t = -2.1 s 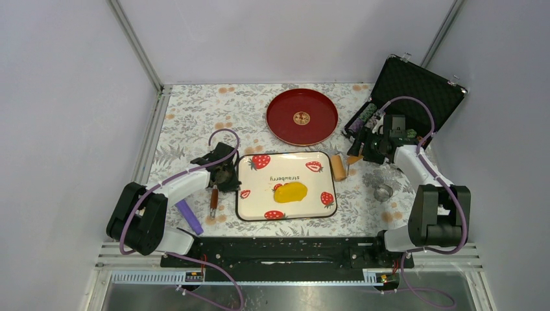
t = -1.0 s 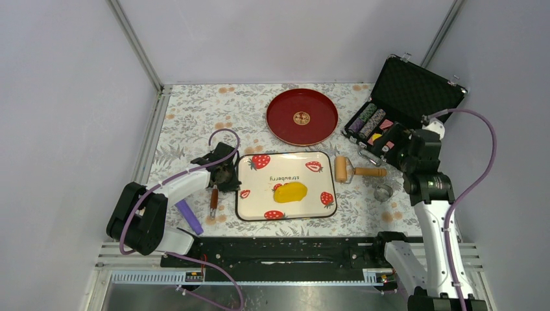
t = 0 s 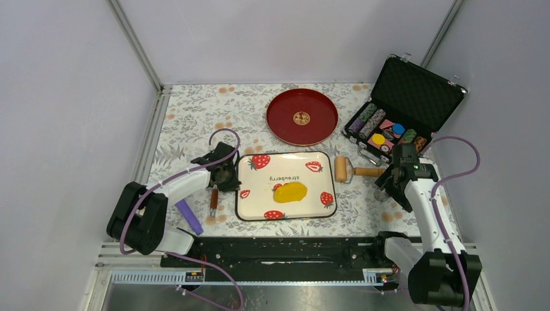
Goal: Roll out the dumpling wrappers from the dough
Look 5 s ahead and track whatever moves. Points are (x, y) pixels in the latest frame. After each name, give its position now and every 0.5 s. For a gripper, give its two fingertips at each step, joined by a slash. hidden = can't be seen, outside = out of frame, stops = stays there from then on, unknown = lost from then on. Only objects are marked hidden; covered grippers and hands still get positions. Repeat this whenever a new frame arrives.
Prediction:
metal ring cutter: (383, 192) (383, 192) (381, 192) (377, 190) (374, 185) (354, 179) (317, 181) (294, 186) stops
robot's right gripper: (384, 190)/(404, 207) (382, 191)/(397, 206) (383, 193)/(390, 201) (383, 196)/(384, 197) (383, 188)/(383, 188) (362, 181)/(362, 182) (325, 183)/(326, 183) (299, 185)/(299, 185) stops

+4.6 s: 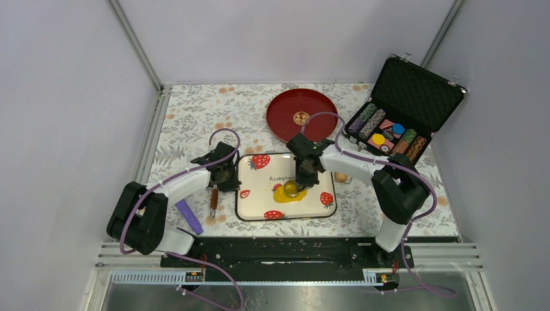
robot's left gripper: (235, 189)/(237, 188) (235, 189)/(237, 188) (235, 189)/(237, 188) (235, 189)/(237, 188) (231, 190)/(239, 188) (230, 184)/(241, 180) (269, 190)/(276, 188) (283, 190)/(289, 188) stops
robot's right gripper: (300, 189)/(301, 189) (300, 189)/(301, 189) (300, 189)/(301, 189) (296, 187)/(306, 187) (297, 184)/(317, 185) (301, 184)/(317, 188) (296, 185)/(307, 189) (298, 184)/(306, 186) (299, 188)/(303, 189) stops

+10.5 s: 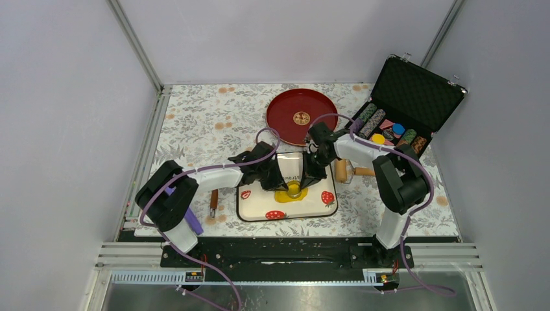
robot's left gripper: (287, 189)/(287, 188) (287, 189)/(288, 188) (287, 189)/(287, 189) (287, 188)/(287, 188) (279, 190)/(287, 188) (270, 183)/(277, 179) (268, 196)/(273, 194) (276, 195)/(278, 194) (278, 195)/(279, 195) (281, 190)/(282, 190) (275, 195)/(280, 193)
robot's right gripper: (301, 187)/(301, 187) (302, 188)/(302, 188) (302, 188)/(302, 188) (302, 188)/(302, 188) (299, 187)/(310, 189) (297, 179)/(311, 182) (310, 190)/(323, 196) (310, 192)/(322, 198) stops

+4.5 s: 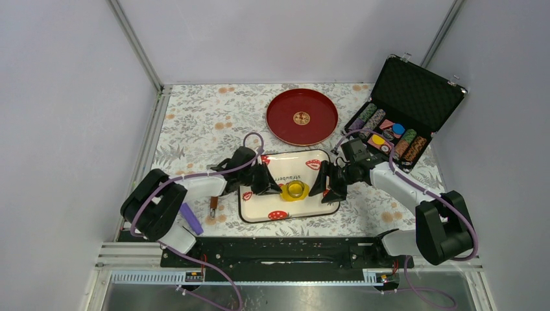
robot's left gripper: (280, 191)/(282, 190) (276, 195)/(281, 193) (283, 193)/(283, 193) (283, 191)/(283, 191) (281, 198)/(281, 198) (281, 199)/(281, 199) (282, 196)/(283, 196) (267, 198)/(277, 196) (277, 192)/(281, 192) (281, 198)/(284, 198) (284, 203)/(290, 202)
robot's right gripper: (309, 194)/(321, 200) (309, 195)/(321, 201) (309, 195)/(321, 202) (310, 196)/(322, 202) (317, 199)/(335, 204) (327, 201)/(346, 204) (325, 203)/(338, 206) stops

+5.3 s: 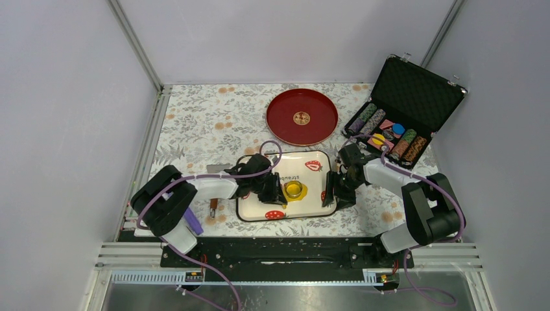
robot's left gripper: (284, 203)/(287, 202) (283, 201)/(284, 201) (275, 189)/(276, 189) (273, 188)/(274, 188) (278, 184)/(279, 183) (290, 183)/(291, 182) (295, 185)/(296, 185) (284, 184)/(286, 184) (272, 192)/(276, 191) (262, 198)/(273, 195) (256, 203)/(267, 200)
robot's right gripper: (323, 205)/(336, 208) (322, 206)/(335, 209) (322, 206)/(335, 209) (322, 206)/(334, 210) (321, 207)/(334, 210) (321, 207)/(334, 210) (321, 207)/(333, 211) (320, 207)/(333, 211) (320, 207)/(334, 211) (324, 199)/(342, 203) (302, 190)/(316, 192)

